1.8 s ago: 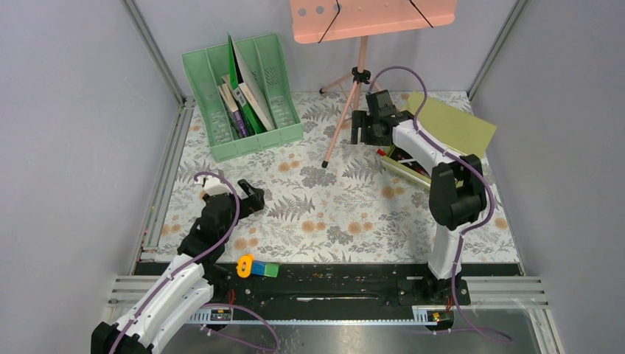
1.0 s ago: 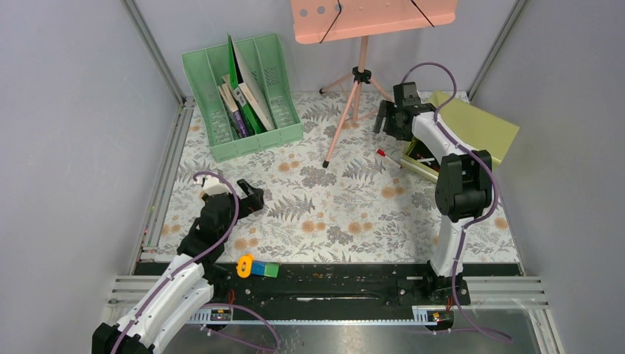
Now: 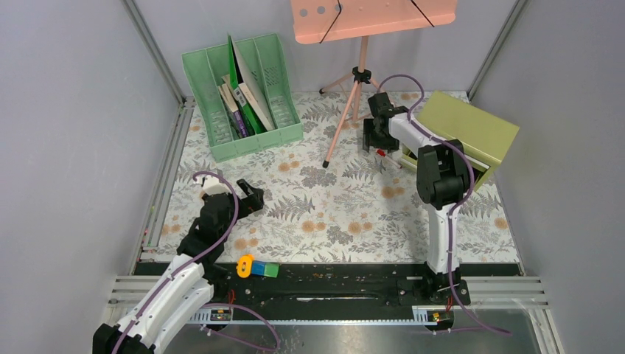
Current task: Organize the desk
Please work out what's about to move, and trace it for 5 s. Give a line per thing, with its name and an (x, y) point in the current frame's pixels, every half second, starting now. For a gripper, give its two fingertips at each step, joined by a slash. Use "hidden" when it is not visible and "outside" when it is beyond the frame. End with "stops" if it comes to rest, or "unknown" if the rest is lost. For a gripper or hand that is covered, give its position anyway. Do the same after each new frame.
white marker with red cap: (389, 158) (389, 158) (389, 158) (389, 158) (389, 158) (389, 158) (389, 158) (388, 159) (386, 160) (384, 163) (380, 173)
robot's right gripper: (370, 151)/(389, 151) (376, 153)/(392, 155) (377, 149)/(386, 150) (373, 152)/(387, 153) (368, 157)/(381, 160) (364, 161)/(376, 165) (375, 147)/(375, 147) (386, 139)/(386, 139) (384, 151)/(384, 151) (378, 160)/(378, 160) (370, 179)/(370, 179)

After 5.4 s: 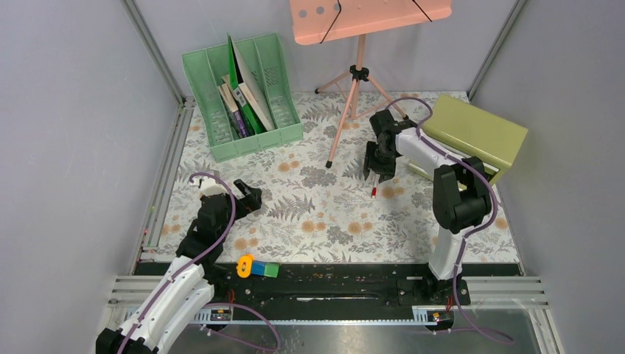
white marker with red cap: (375, 185) (376, 184) (379, 181) (387, 175) (418, 177) (436, 177) (441, 173) stops
robot's right gripper: (366, 179)/(379, 181) (372, 187)/(382, 188) (375, 188)/(377, 189) (385, 175)/(387, 175) (419, 181)/(421, 183) (435, 177)/(436, 179) (437, 170)/(437, 172) (448, 161)/(447, 171) (446, 149)/(445, 171) (440, 166)/(443, 179) (428, 180)/(429, 181)

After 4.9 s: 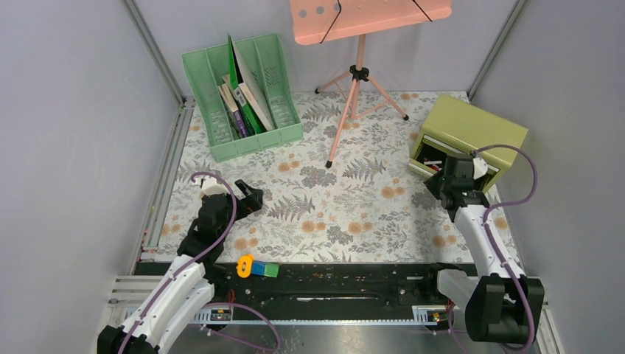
robot's right gripper: (429, 180)/(431, 183) (417, 175)/(417, 175) (424, 169)/(424, 169) (430, 172)/(430, 172) (436, 168)/(436, 168) (444, 160)/(444, 160) (432, 153)/(432, 153) (419, 180)/(419, 180) (429, 186)/(429, 186) (443, 179)/(443, 179) (445, 178)/(445, 178)

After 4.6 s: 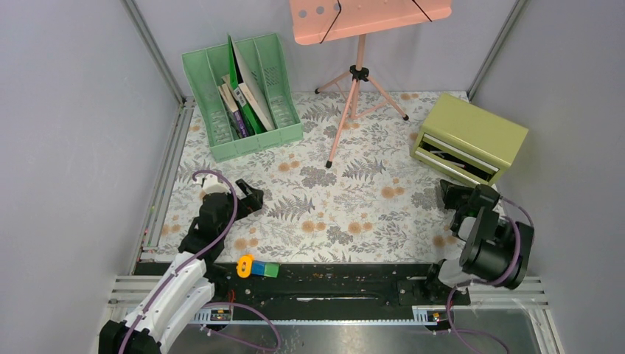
robot's left gripper: (239, 200)/(261, 191) (239, 200)/(261, 191) (240, 200)/(262, 191) (246, 196)/(269, 191) (253, 197)/(278, 194) (255, 195)/(280, 194) (255, 195)/(281, 194) (255, 195)/(280, 193) (253, 195)/(279, 192) (232, 187)/(255, 178) (207, 180)/(233, 168)
robot's right gripper: (443, 180)/(443, 180) (445, 177)/(445, 177) (457, 159)/(457, 159) (455, 161)/(455, 161) (452, 168)/(452, 168) (454, 169)/(454, 169) (454, 166)/(454, 166) (448, 173)/(448, 173) (435, 187)/(444, 208) (426, 192)/(442, 211) (437, 183)/(458, 199)

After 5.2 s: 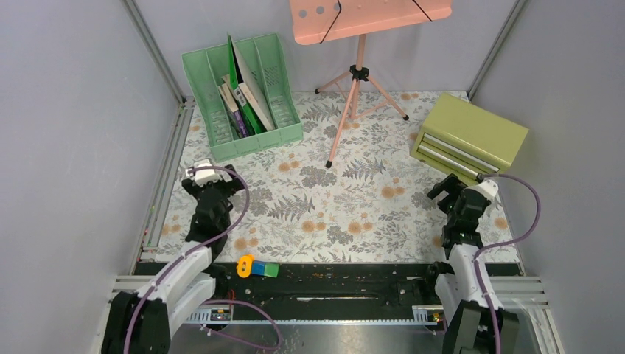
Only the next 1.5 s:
robot's right gripper: (436, 184)/(458, 200) (428, 177)/(451, 188) (410, 165)/(436, 168) (406, 167)/(431, 169)

